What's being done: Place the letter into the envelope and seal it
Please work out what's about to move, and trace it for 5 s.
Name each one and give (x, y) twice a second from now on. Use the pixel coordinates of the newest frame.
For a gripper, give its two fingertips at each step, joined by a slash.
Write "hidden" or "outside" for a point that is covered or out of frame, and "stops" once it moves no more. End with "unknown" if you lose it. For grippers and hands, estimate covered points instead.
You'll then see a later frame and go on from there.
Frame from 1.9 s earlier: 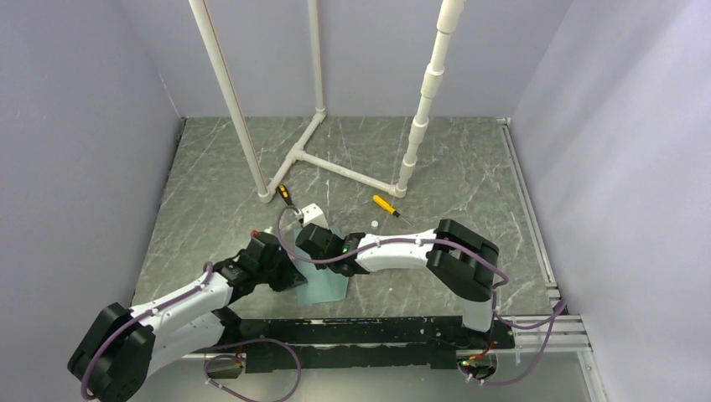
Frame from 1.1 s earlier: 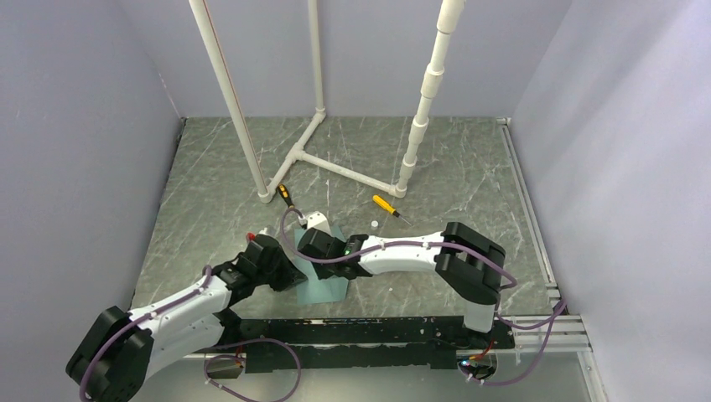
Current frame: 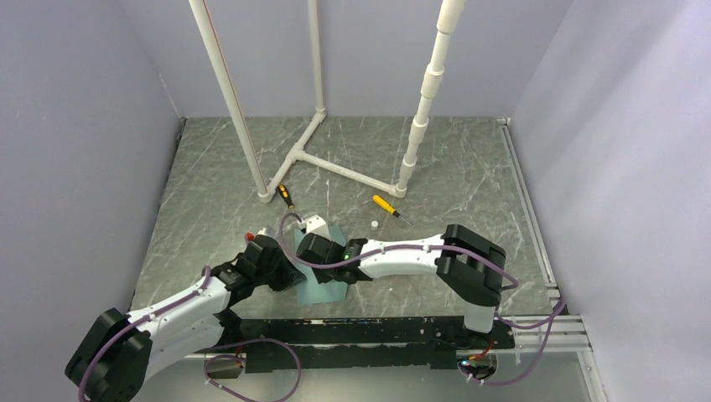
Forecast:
robot's right gripper: (318, 272)/(324, 269) (317, 259)/(322, 256) (322, 272)/(327, 269) (318, 258)/(324, 256) (323, 272)/(329, 269) (320, 261)/(325, 258) (320, 265)/(325, 262) (320, 265)/(325, 262) (318, 258)/(324, 255) (319, 271)/(324, 268) (320, 255)/(325, 252)

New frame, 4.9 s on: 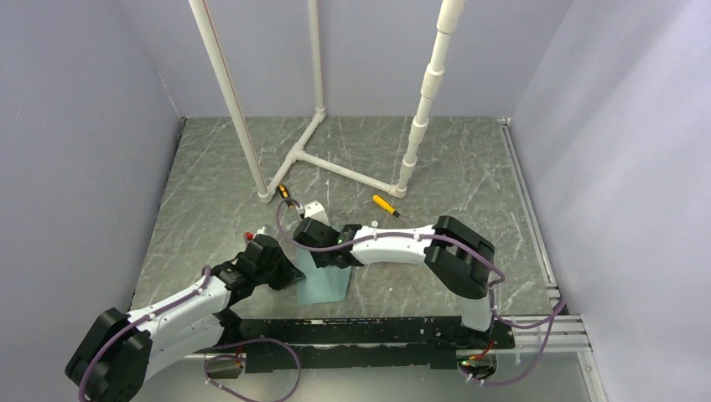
robot's left gripper: (302, 275)/(302, 275) (302, 275)/(302, 275) (300, 276)/(304, 274) (281, 280)/(301, 269) (292, 280)/(304, 274) (302, 280)/(310, 276) (303, 277)/(306, 276) (314, 273)/(314, 273) stops
robot's right gripper: (319, 256)/(324, 253) (325, 247)/(329, 244) (367, 242)/(372, 241) (370, 234)/(374, 235) (368, 233)/(373, 236) (372, 231)/(385, 238) (382, 237)/(391, 241) (379, 252)/(382, 253) (361, 266)/(362, 266) (350, 265)/(351, 265) (342, 266)/(343, 266)

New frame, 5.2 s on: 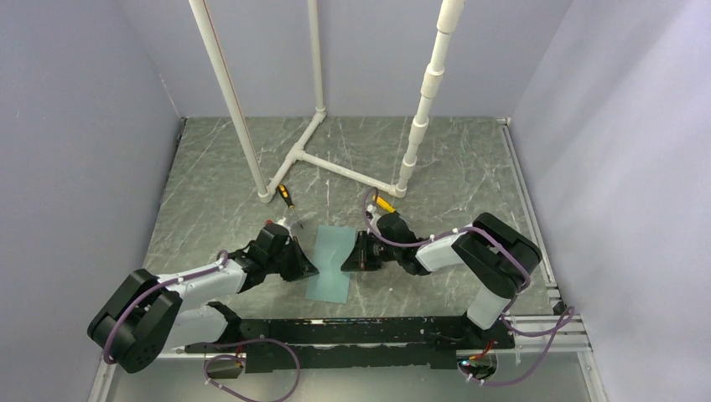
robot's left gripper: (316, 271)/(316, 271) (318, 267)/(318, 267) (334, 262)/(334, 262) stops
robot's right gripper: (341, 268)/(342, 268) (342, 268)/(343, 268) (342, 269)/(342, 269) (342, 268)/(342, 268) (340, 270)/(340, 270) (330, 274)/(330, 274) (336, 283)/(336, 283) (334, 276)/(335, 276) (336, 271)/(336, 271) (333, 267)/(337, 265) (334, 275)/(335, 274)

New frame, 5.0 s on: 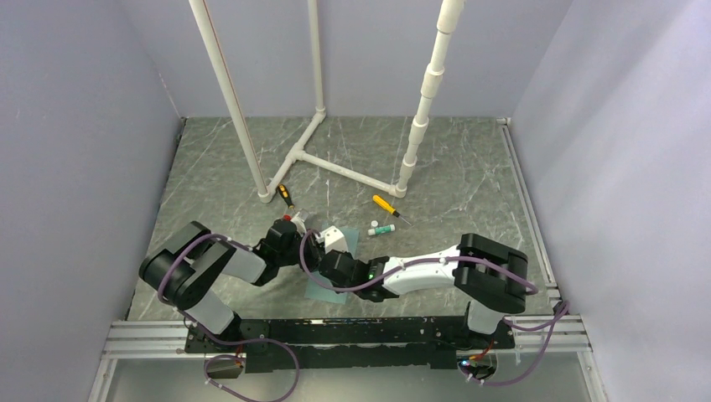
robot's left gripper: (337, 263)/(337, 263) (337, 263)/(337, 263) (334, 262)/(334, 262) (337, 277)/(337, 277) (331, 288)/(331, 288) (335, 287)/(335, 287) (329, 289)/(329, 289) (325, 290)/(325, 290) (325, 279)/(325, 279) (329, 263)/(329, 263) (333, 268)/(333, 268)
robot's right gripper: (333, 277)/(334, 276) (334, 293)/(335, 293) (353, 275)/(354, 275) (346, 264)/(347, 264) (333, 270)/(334, 270) (330, 266)/(331, 266) (329, 257)/(330, 257) (335, 245)/(336, 245) (334, 239)/(335, 238) (332, 252)/(333, 251) (335, 259)/(335, 259)

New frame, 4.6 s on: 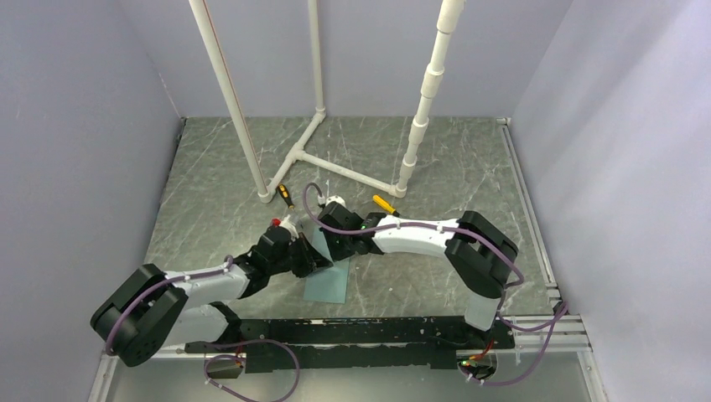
robot's right gripper: (332, 254)/(333, 254) (335, 259)/(335, 259) (344, 243)/(344, 243) (352, 237)/(352, 237) (344, 254)/(344, 254) (348, 265)/(349, 264) (336, 269)/(336, 269) (335, 265)/(335, 264) (334, 265)/(334, 265) (334, 266)/(334, 266) (336, 273)/(336, 273)

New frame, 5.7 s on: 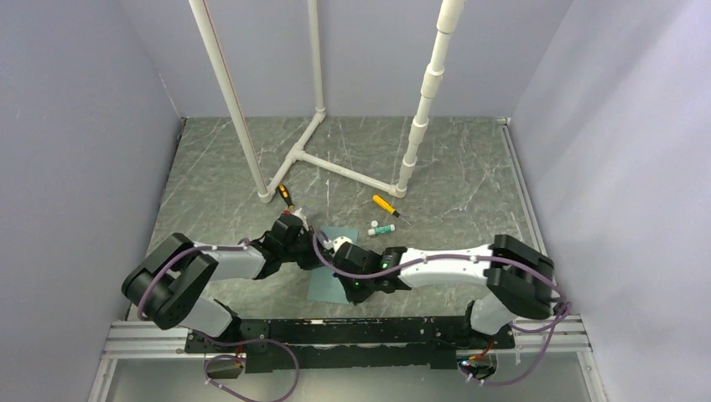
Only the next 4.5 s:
green and white glue stick: (381, 230) hidden hidden hidden hidden (349, 205) (339, 207) (330, 212) stops
robot's left gripper: (333, 260)/(333, 260) (319, 241)/(321, 240) (305, 242)/(307, 241) (305, 246)/(305, 245) (306, 245)/(307, 245) (302, 246)/(321, 241) (316, 210)/(328, 218) (333, 206)/(337, 211) stops
robot's right gripper: (349, 297)/(349, 297) (372, 236)/(386, 227) (377, 234)/(385, 221) (381, 238)/(386, 227) (383, 246)/(385, 241) (366, 229)/(368, 225) (337, 216)/(339, 213) (329, 223)/(330, 220) (329, 225)/(329, 222) (330, 226)/(332, 215)

